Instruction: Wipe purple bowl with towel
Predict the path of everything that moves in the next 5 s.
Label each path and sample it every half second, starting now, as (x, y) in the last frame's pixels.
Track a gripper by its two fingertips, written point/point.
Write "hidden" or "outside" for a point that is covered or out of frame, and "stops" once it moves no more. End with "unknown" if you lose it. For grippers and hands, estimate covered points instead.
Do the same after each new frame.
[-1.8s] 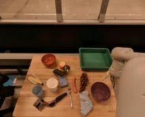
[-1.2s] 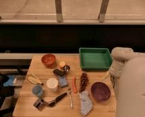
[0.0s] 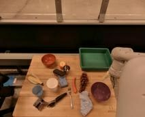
light blue towel: (86, 103) (86, 103) (86, 103) (86, 103) (86, 103) (86, 103) (86, 103) (86, 103) (86, 103) (85, 104) (86, 100)
robot's right gripper: (104, 81)/(121, 86) (102, 77)/(119, 82) (90, 75)/(107, 77) (78, 86)/(95, 84) (75, 90)/(92, 87) (70, 96)/(86, 92) (69, 99)/(85, 96) (75, 101)/(91, 99) (79, 102)/(93, 101) (85, 103)/(89, 103) (85, 98)/(86, 98)

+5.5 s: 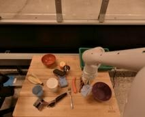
light blue towel: (87, 89) (99, 86) (106, 88) (105, 89) (104, 90) (103, 92) (102, 92) (100, 93) (103, 93) (104, 92) (100, 92)
robot's right gripper: (88, 84)/(89, 85) (101, 81)/(102, 82) (109, 84)/(110, 84) (109, 84)/(110, 84) (106, 86)/(107, 87) (106, 88)/(107, 88) (104, 88)/(105, 88) (102, 90)/(103, 91) (107, 94)/(108, 94) (108, 89)/(109, 89) (102, 88)/(103, 88)

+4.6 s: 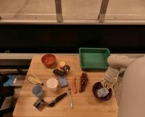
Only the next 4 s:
light blue towel: (103, 91) (99, 92) (104, 94) (102, 90) (103, 89) (104, 89) (106, 89) (106, 90) (106, 92)
robot's right gripper: (106, 88)/(107, 89) (102, 89)/(103, 90) (107, 94)/(108, 94) (106, 86)/(107, 87) (103, 89)/(104, 90) (107, 93)/(108, 93) (110, 87)/(111, 87) (106, 89)/(107, 89) (108, 93)/(109, 93)

